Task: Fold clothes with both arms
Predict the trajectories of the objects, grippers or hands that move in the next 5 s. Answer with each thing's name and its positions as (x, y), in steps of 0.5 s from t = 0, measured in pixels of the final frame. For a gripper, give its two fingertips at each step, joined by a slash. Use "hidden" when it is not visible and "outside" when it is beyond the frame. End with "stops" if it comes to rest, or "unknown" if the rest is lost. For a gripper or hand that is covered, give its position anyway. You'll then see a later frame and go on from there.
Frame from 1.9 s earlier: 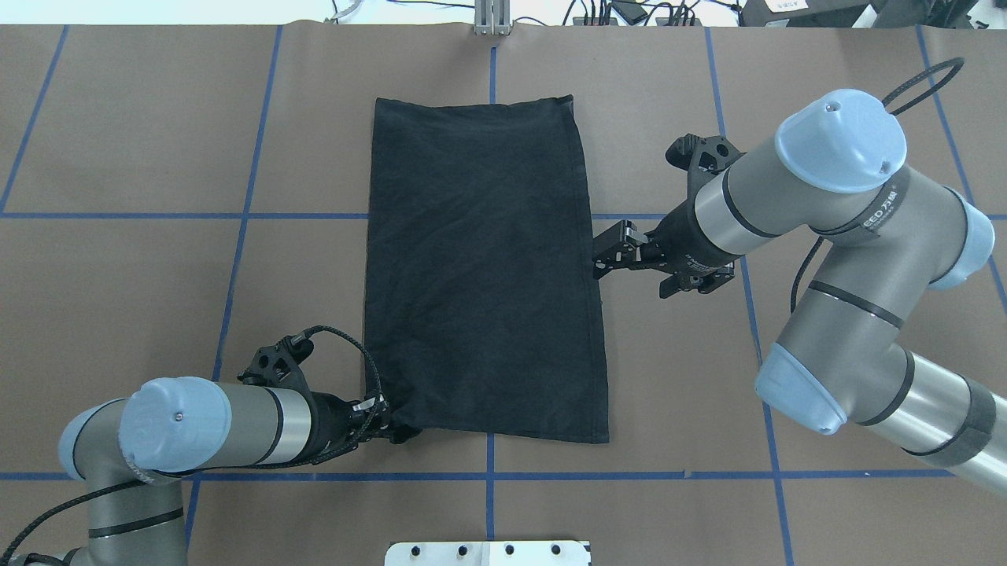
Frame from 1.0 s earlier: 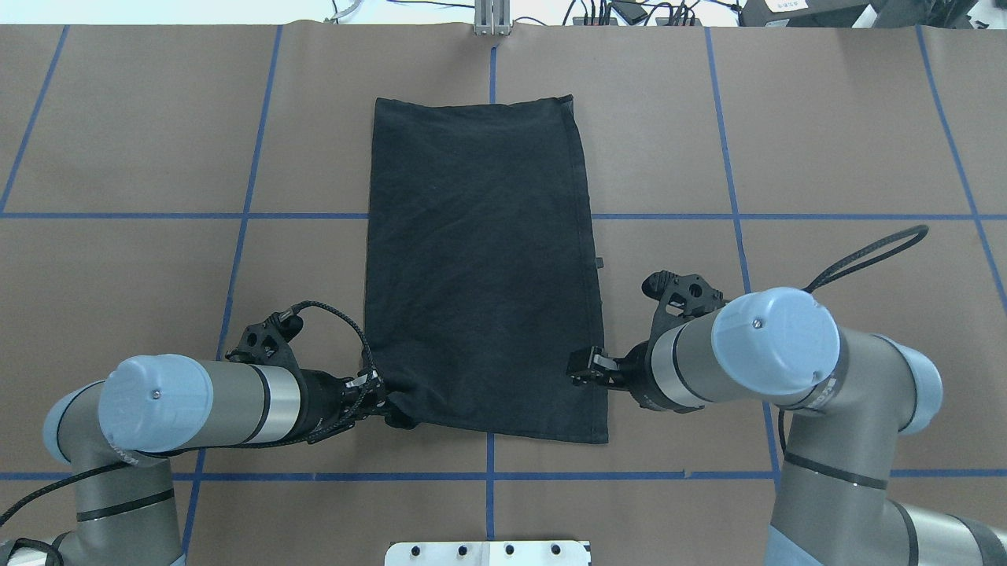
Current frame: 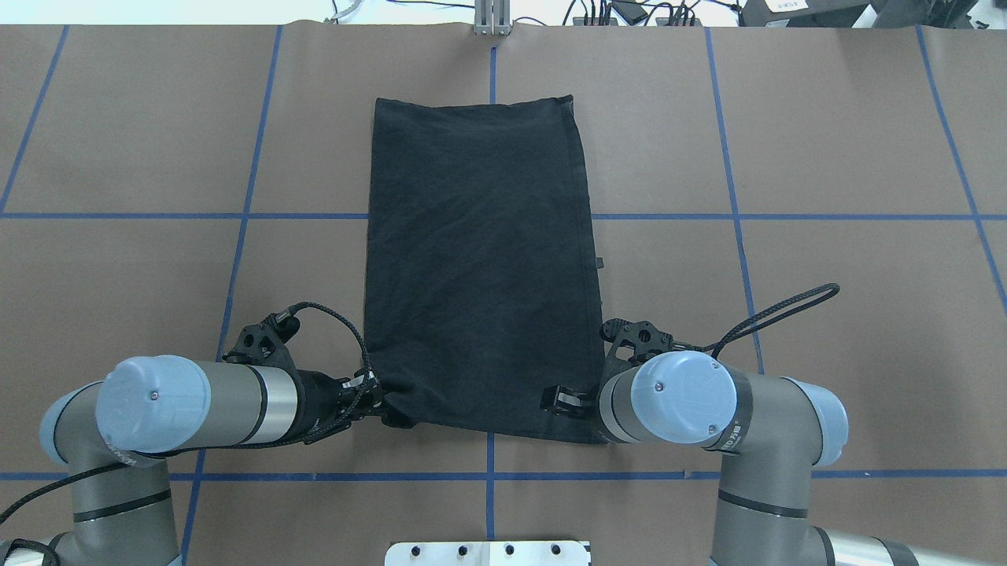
black T-shirt: (485, 269) (485, 269) (485, 269) (485, 269) (485, 269) (485, 269) (485, 269) (485, 269) (485, 269) (490, 287) (511, 330)
robot's left gripper: (381, 404)/(382, 403) (380, 405)/(381, 404) (380, 405)/(381, 404) (380, 405)/(381, 404) (380, 405)/(382, 404) (380, 405)/(382, 404) (381, 405)/(382, 404) (380, 405)/(381, 404) (382, 405)/(383, 404) (383, 412)/(384, 411) (385, 463)/(386, 462)
robot's right gripper: (558, 409)/(616, 425) (555, 408)/(613, 424) (558, 411)/(612, 426) (557, 414)/(613, 429) (558, 419)/(614, 434) (562, 422)/(608, 434) (564, 423)/(603, 434) (581, 424)/(584, 425) (577, 420)/(580, 420) (592, 454)/(595, 455) (624, 513)/(628, 514)

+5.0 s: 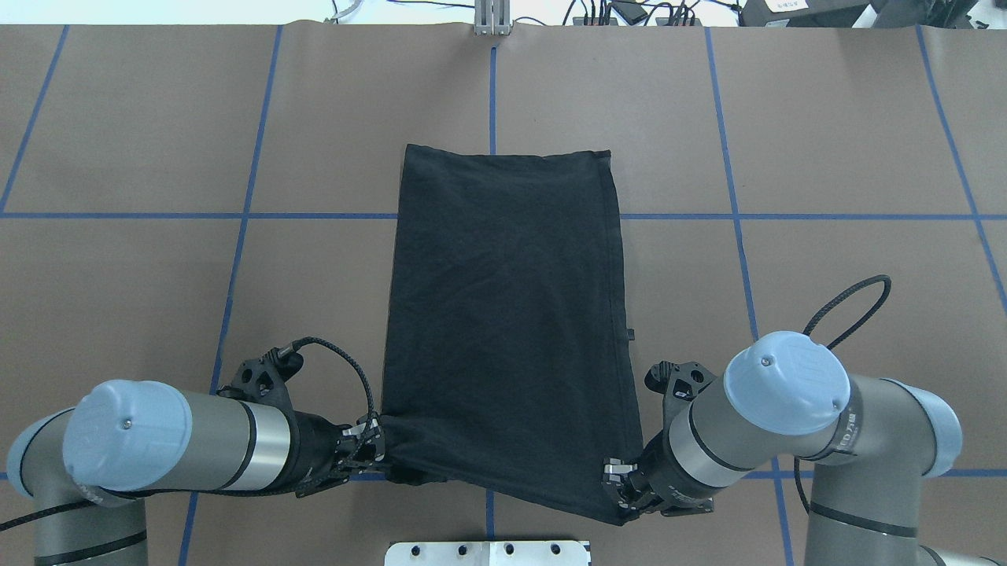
black T-shirt: (511, 330) (513, 332) (514, 311) (510, 282) (509, 261) (510, 253) (512, 241) (517, 228) stops
robot's left gripper: (385, 459)/(386, 458) (391, 495)/(393, 494) (394, 381)/(395, 380) (395, 249)/(397, 248) (397, 181)/(398, 179) (403, 170)/(404, 168) (396, 167)/(397, 165) (406, 149)/(407, 147) (414, 142)/(417, 138) (393, 140)/(419, 106) (359, 121)/(393, 76)
robot's right gripper: (622, 510)/(626, 511) (635, 502)/(638, 503) (642, 390)/(645, 392) (603, 267)/(605, 269) (599, 178)/(602, 179) (585, 158)/(587, 160) (595, 154)/(597, 155) (616, 148)/(619, 149) (616, 144)/(618, 145) (607, 118)/(634, 137) (553, 117)/(602, 148)

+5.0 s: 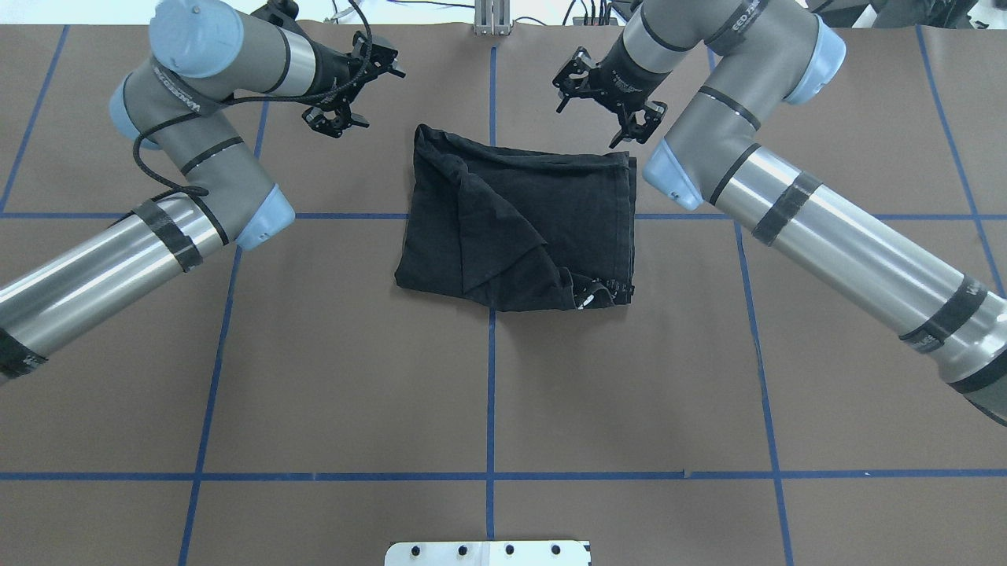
robot's left gripper: (362, 121)/(396, 77) (285, 144)/(322, 104) (238, 163)/(275, 124) stops
robot's right gripper: (558, 114)/(607, 146) (452, 168)/(511, 191) (414, 247)/(472, 240) (442, 270)/(490, 251) (458, 283)/(496, 266) (458, 292)/(492, 276) (460, 294)/(488, 281) (460, 295)/(482, 285) (470, 289)/(471, 289) (477, 253)/(478, 252) (535, 173)/(535, 173)

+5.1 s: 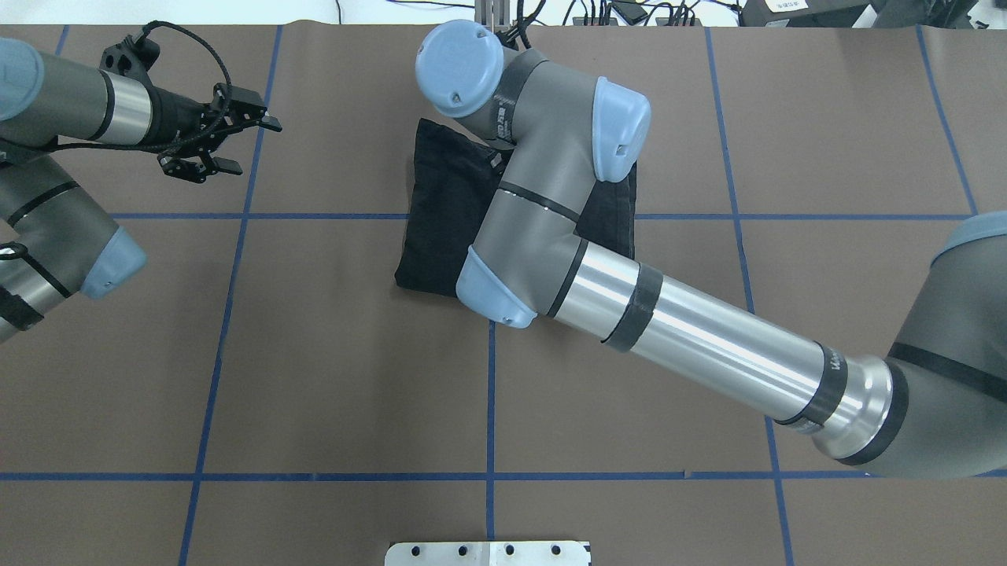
black T-shirt: (519, 215) (527, 206) (533, 199) (535, 198) (535, 198) (535, 198) (535, 198) (532, 195) (524, 187) (516, 180) (507, 169)
robot's left gripper: (240, 167)/(277, 128) (242, 167)/(278, 127) (243, 166)/(279, 126) (258, 157)/(295, 117) (312, 129)/(349, 89) (375, 118)/(413, 79) (392, 107)/(428, 73) (421, 127)/(456, 98) (434, 132)/(462, 110) (449, 108)/(450, 108) (425, 64)/(426, 63)
robot's right gripper: (550, 158)/(550, 158) (592, 132)/(592, 131) (603, 133)/(604, 132) (602, 119)/(619, 109) (615, 78)/(666, 57) (673, 50)/(728, 35) (677, 47)/(732, 33) (676, 48)/(731, 35) (677, 51)/(732, 37) (676, 55)/(732, 41) (681, 61)/(736, 48)

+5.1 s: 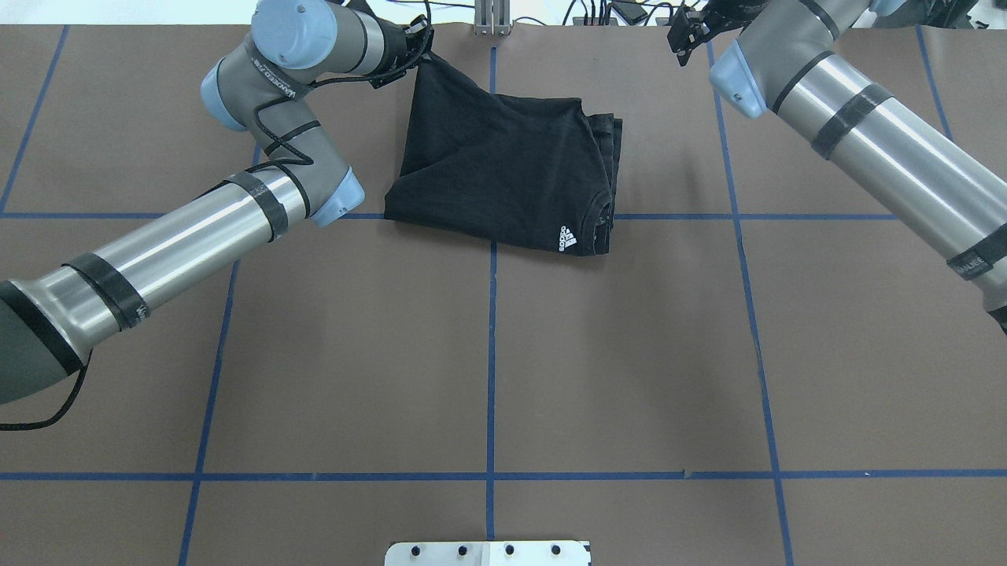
robot's left gripper: (424, 61)/(424, 61) (402, 53)/(424, 37) (297, 82)/(344, 61) (143, 116)/(202, 115) outside/(52, 157) outside outside outside outside outside outside
robot's right gripper: (682, 62)/(737, 49) (697, 58)/(752, 45) (771, 58)/(828, 50) (874, 124)/(933, 117) (945, 171)/(1005, 170) (982, 180)/outside outside outside outside outside outside

